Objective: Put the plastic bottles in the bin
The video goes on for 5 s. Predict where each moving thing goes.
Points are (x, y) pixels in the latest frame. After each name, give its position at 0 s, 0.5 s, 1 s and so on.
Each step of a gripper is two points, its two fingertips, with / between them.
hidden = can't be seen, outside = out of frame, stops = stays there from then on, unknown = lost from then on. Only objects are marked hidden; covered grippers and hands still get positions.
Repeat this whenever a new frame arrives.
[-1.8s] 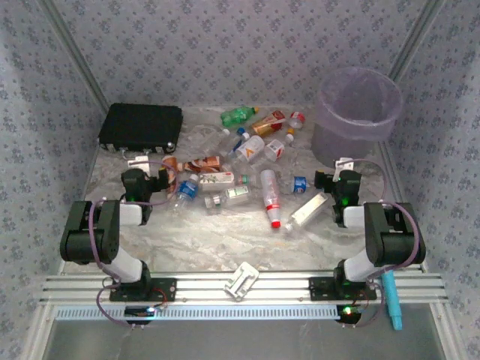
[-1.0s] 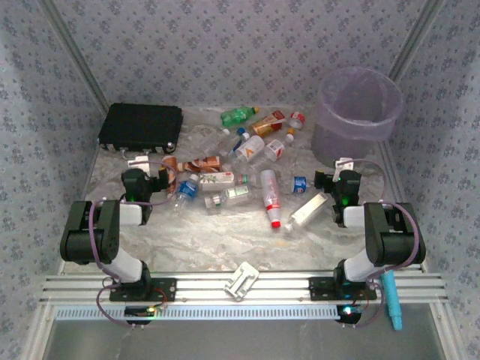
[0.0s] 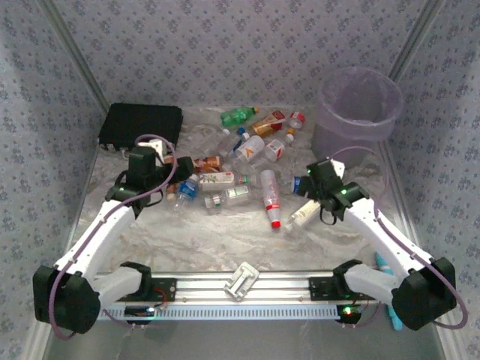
clear bottle with cream label: (307, 211) (307, 211) (310, 213) (312, 170) (340, 107) (352, 101) (357, 108) (362, 116) (360, 122) (358, 126) hidden
purple lined bin: (355, 116) (355, 116) (355, 116) (355, 116) (355, 116) (354, 121) (353, 127) (351, 133) stops
blue-label bottle with blue cap: (300, 184) (299, 184) (293, 178) (291, 175) stops
robot's left gripper: (163, 167)/(188, 162) (176, 176)/(199, 169) (176, 179)/(199, 172) (173, 176)/(197, 168) (154, 176)/(178, 167) (156, 189)/(178, 180) (158, 194)/(179, 186) (158, 192)/(179, 184) (159, 192)/(181, 187) (165, 195)/(185, 191) (166, 202)/(188, 199)
robot's right gripper: (308, 186)/(335, 194) (294, 207)/(318, 218) (300, 211)/(313, 217) (306, 191)/(321, 193) (318, 122)/(335, 124) (360, 83)/(375, 90) (353, 105)/(366, 111) (352, 126)/(366, 130) (352, 112)/(367, 116) (340, 137)/(354, 140) (335, 141)/(358, 147)

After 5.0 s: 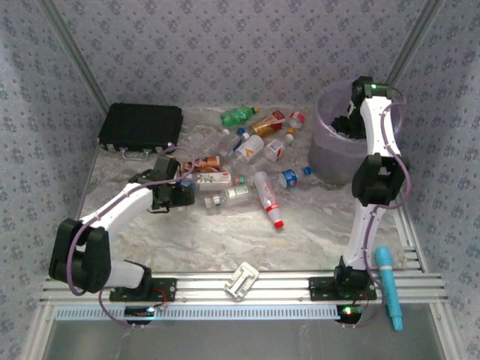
blue-label bottle with white cap: (185, 191) (187, 191) (186, 183) (189, 171) (206, 160) (217, 157) (220, 157) (254, 132) (311, 97) (359, 101) (355, 123)
robot's left gripper: (166, 202)/(188, 199) (168, 205)/(190, 202) (174, 206)/(188, 204) (182, 187)/(196, 185) (211, 175)/(220, 175) (219, 171)/(226, 170) (222, 172)/(230, 172) (213, 173)/(229, 173) (170, 187)/(194, 181) (159, 192)/(186, 186) (155, 190)/(182, 184)
robot's right gripper: (335, 141)/(358, 146) (354, 110)/(383, 119) (327, 114)/(353, 120) (267, 148)/(285, 148) (219, 154)/(234, 155) (214, 151)/(227, 154) (211, 154)/(222, 156) (224, 138)/(235, 139) (311, 86)/(329, 88) (352, 99)/(369, 104) (342, 127)/(358, 130)

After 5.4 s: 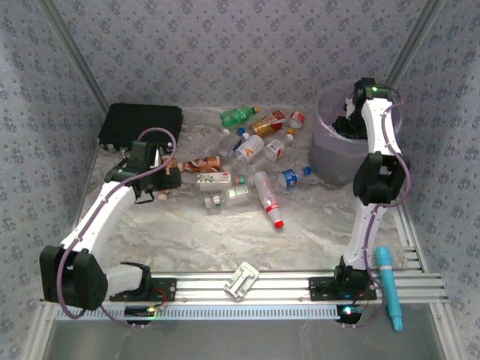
brown coffee bottle: (167, 175) (167, 175) (167, 175) (167, 175) (167, 174) (166, 172) (181, 165) (211, 155) (226, 150) (236, 141) (282, 115)
robot's left gripper: (147, 183)/(174, 178) (146, 182)/(173, 180) (149, 183)/(175, 181) (153, 187)/(175, 184) (158, 191)/(172, 188) (161, 190)/(170, 188) (173, 180)/(181, 179) (211, 173)/(217, 172) (226, 171)/(231, 171) (225, 172)/(235, 170) (214, 177)/(233, 174)
robot's right gripper: (336, 140)/(353, 142) (332, 139)/(358, 142) (350, 107)/(382, 112) (317, 117)/(345, 120) (282, 157)/(305, 157) (282, 162)/(303, 163) (249, 164)/(267, 164) (225, 158)/(240, 159) (220, 150)/(232, 152) (222, 147)/(231, 149) (271, 111)/(283, 112)

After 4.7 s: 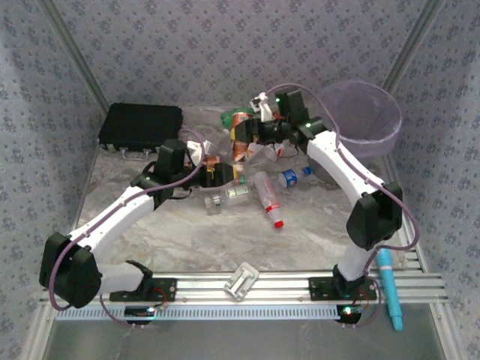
brown coffee bottle: (241, 135) (309, 102) (340, 105) (357, 110) (352, 119) (348, 129) (345, 134) (344, 137) hidden hidden hidden
robot's left gripper: (219, 175)/(236, 173) (212, 177)/(231, 174) (210, 177)/(229, 174) (207, 178)/(226, 175) (204, 181)/(224, 179) (199, 187)/(221, 187) (198, 182)/(222, 188) (206, 185)/(227, 197) (214, 196)/(230, 206) (220, 204)/(231, 212) (222, 210)/(229, 215)
robot's right gripper: (233, 135)/(242, 137) (301, 97)/(315, 99) (354, 89)/(369, 93) (347, 112)/(362, 114) (339, 136)/(353, 137) (330, 146)/(354, 148) (342, 123)/(368, 128) (332, 119)/(359, 124) (309, 139)/(334, 142) (305, 148)/(329, 152) (303, 151)/(326, 154)

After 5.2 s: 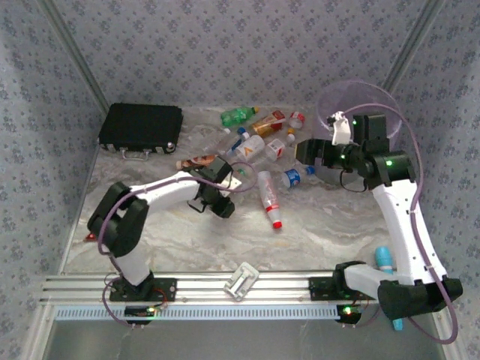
clear bottle with pale green label: (233, 196) (219, 165) (222, 162) (226, 159) (229, 155) (283, 132) (337, 108) (357, 105) (354, 116) (351, 126) hidden
robot's left gripper: (222, 208)/(229, 213) (215, 183)/(223, 186) (228, 177)/(233, 177) (232, 177)/(237, 178) (231, 176)/(236, 177) (218, 174)/(235, 178) (213, 181)/(232, 186) (213, 181)/(232, 186) (199, 186)/(223, 188) (196, 178)/(221, 184) (202, 173)/(225, 183)
robot's right gripper: (298, 151)/(320, 153) (259, 154)/(278, 151) (227, 147)/(244, 145) (223, 144)/(237, 143) (224, 143)/(235, 142) (244, 119)/(258, 116) (330, 85)/(349, 87) (354, 91)/(372, 96) (340, 120)/(357, 123) (333, 131)/(355, 135) (339, 120)/(365, 124)

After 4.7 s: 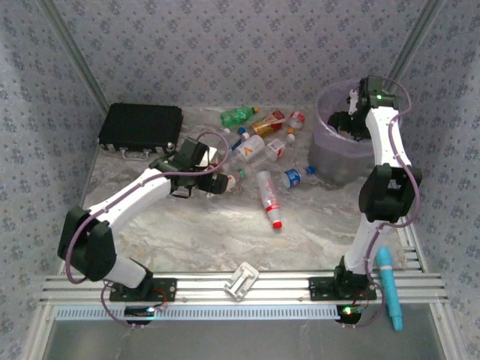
tea bottle with floral label: (224, 183) (224, 183) (225, 184) (226, 184) (226, 178) (226, 167) (229, 161) (232, 163) (234, 164) (278, 124) (355, 100)
robot's left gripper: (198, 176)/(222, 184) (203, 175)/(226, 185) (206, 181)/(228, 190) (209, 189)/(227, 198) (210, 191)/(224, 198) (211, 180)/(225, 184) (222, 180)/(233, 182) (225, 181)/(235, 183) (223, 181)/(237, 184) (216, 182)/(233, 185) (216, 184)/(233, 187)
robot's right gripper: (333, 130)/(357, 134) (346, 111)/(375, 116) (317, 132)/(342, 135) (287, 158)/(307, 158) (286, 159)/(305, 162) (271, 148)/(287, 153) (244, 139)/(258, 144) (231, 140)/(241, 144) (232, 139)/(238, 141) (284, 88)/(293, 90) (370, 67)/(382, 71)

